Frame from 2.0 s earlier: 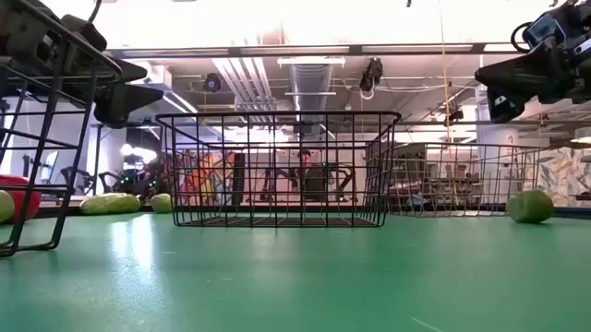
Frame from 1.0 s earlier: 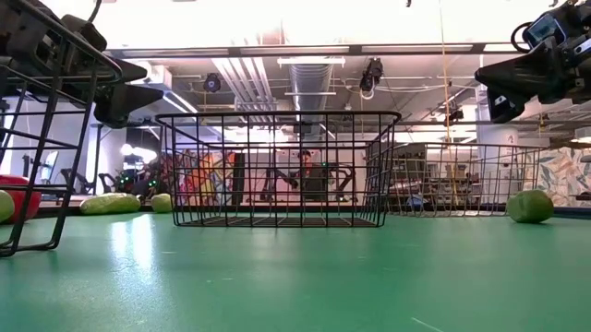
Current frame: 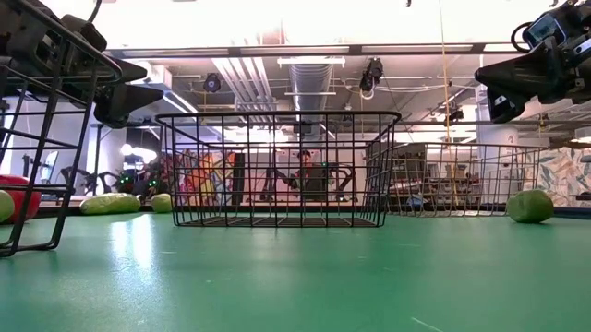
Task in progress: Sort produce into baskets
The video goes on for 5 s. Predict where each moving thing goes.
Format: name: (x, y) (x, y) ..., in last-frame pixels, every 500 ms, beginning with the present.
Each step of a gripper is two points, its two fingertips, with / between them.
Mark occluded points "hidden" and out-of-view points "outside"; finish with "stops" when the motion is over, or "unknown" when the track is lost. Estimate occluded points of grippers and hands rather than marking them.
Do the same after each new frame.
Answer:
green cucumber: hidden hidden hidden hidden hidden hidden hidden (457, 53) (446, 119) (437, 168) (439, 194)
robot's right gripper: (479, 87)/(478, 88) (501, 55)/(500, 56) outside outside outside outside outside (481, 43)/(477, 45) (443, 123)/(446, 123) (442, 175)/(442, 176) (447, 196)/(448, 194)

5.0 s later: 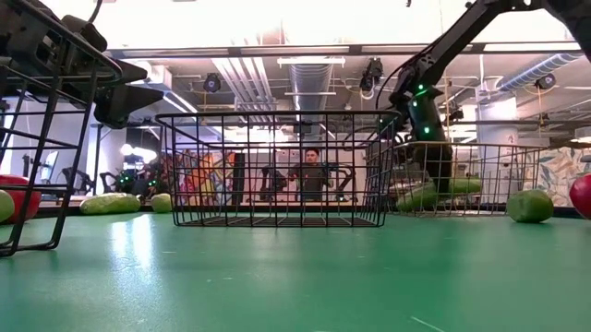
green cucumber: (110, 204) (110, 204) (110, 204) (110, 204) (110, 204) (110, 204) (110, 204) (113, 204) (130, 204) (174, 114) (243, 9)
green lime: (163, 203) (163, 203) (163, 203) (163, 203) (163, 203) (163, 203) (163, 203) (163, 203) (164, 203) (178, 204) (179, 204)
robot's left gripper: (161, 95)/(147, 77) (162, 88)/(147, 68) (160, 31)/(146, 4) (152, 98)/(169, 91) (110, 130)/(130, 134) (83, 178)/(105, 184) (92, 199)/(122, 203) (96, 207)/(124, 211) (120, 211)/(135, 212) (173, 125)/(185, 121) (269, 4)/outside
robot's right gripper: (446, 195)/(447, 194) (452, 172)/(454, 170) (402, 74)/(405, 84) (381, 20)/(374, 41) (450, 14)/(415, 42) (574, 41)/(501, 78) (581, 57)/(506, 92) (582, 59)/(507, 94) (571, 63)/(503, 96) (523, 36)/(478, 67) outside/(459, 5)

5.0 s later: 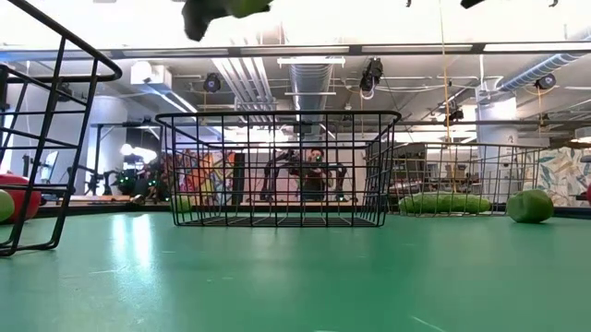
green cucumber: (248, 2) (332, 7) (489, 53) (483, 174) (469, 222) (449, 222) (429, 207) (388, 127) (426, 40) (439, 123) (445, 172)
robot's left gripper: outside (358, 20)/outside (445, 110)/(476, 86) (426, 265)/(483, 293) (403, 239)/(454, 281) (375, 232)/(410, 274) (334, 183)/(345, 212) (267, 124)/(258, 149) (192, 61)/(191, 78) (170, 56)/(168, 46) (187, 43)/(176, 17)
robot's right gripper: outside/(465, 3) outside outside outside (568, 226)/(500, 209) (574, 310)/(479, 267) (521, 289)/(449, 253) (454, 173)/(431, 169) (449, 60)/(446, 64) (452, 131)/(456, 131) (465, 173)/(467, 174)

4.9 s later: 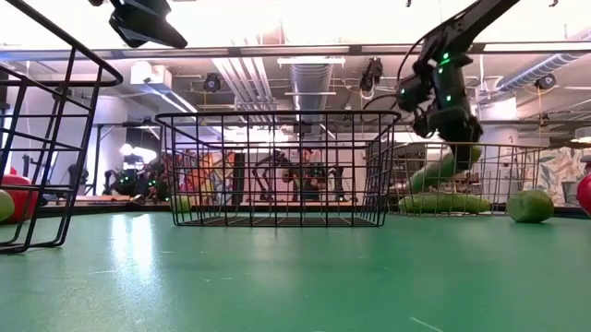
green cucumber: (443, 203) (460, 204) stops
green cucumber: (445, 168) (443, 189) (442, 199) stops
green lime: (530, 207) (530, 207) (530, 207) (530, 207) (517, 191) (501, 172) (442, 82) (342, 65) (301, 141) (286, 163) (272, 184)
robot's left gripper: (184, 43)/(171, 15) (192, 43)/(183, 20) (219, 15)/outside (237, 22)/outside (236, 33)/(228, 5) (229, 24)/outside (228, 25)/outside outside (194, 9)/outside outside outside
robot's right gripper: (464, 167)/(467, 168) (461, 180)/(466, 181) (446, 111)/(453, 119) (536, 130)/(541, 140) (519, 203)/(541, 198) (517, 210)/(528, 208) (427, 90)/(436, 100) (328, 75)/(334, 83) (289, 150)/(303, 154) (245, 183)/(264, 188) (245, 203)/(275, 206)

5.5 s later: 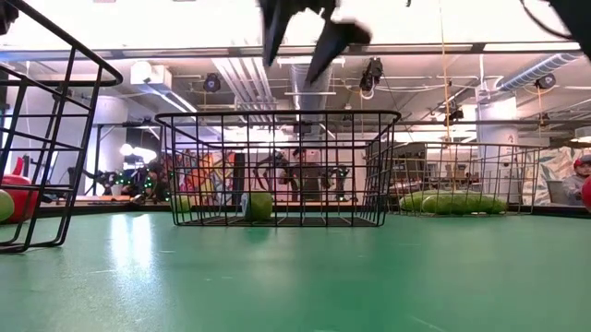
red tomato: (589, 196) (589, 196) (589, 196) (585, 193) (582, 190) (519, 149) (385, 180) (332, 191) (302, 192) (307, 194) (327, 195)
robot's left gripper: outside outside outside outside outside outside outside outside outside (304, 93)/(323, 34) (324, 177)/(344, 163)
robot's right gripper: (271, 75)/(307, 90) (433, 49)/(457, 59) outside/(588, 132) outside outside (531, 146)/(499, 168) (391, 241)/(351, 225) (387, 222)/(338, 204) outside/(453, 64) outside outside

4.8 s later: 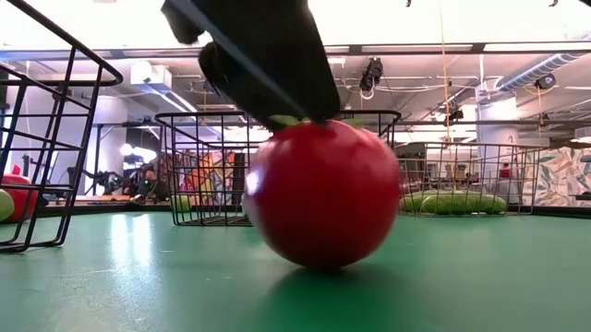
red tomato: (323, 195) (331, 196) (308, 134) hidden hidden hidden hidden hidden hidden hidden hidden
robot's left gripper: (313, 152)/(331, 120) (333, 187)/(360, 190) (318, 108)/(328, 82) outside outside outside outside outside outside outside outside
robot's right gripper: outside outside outside outside/(577, 5) outside outside outside outside outside outside outside

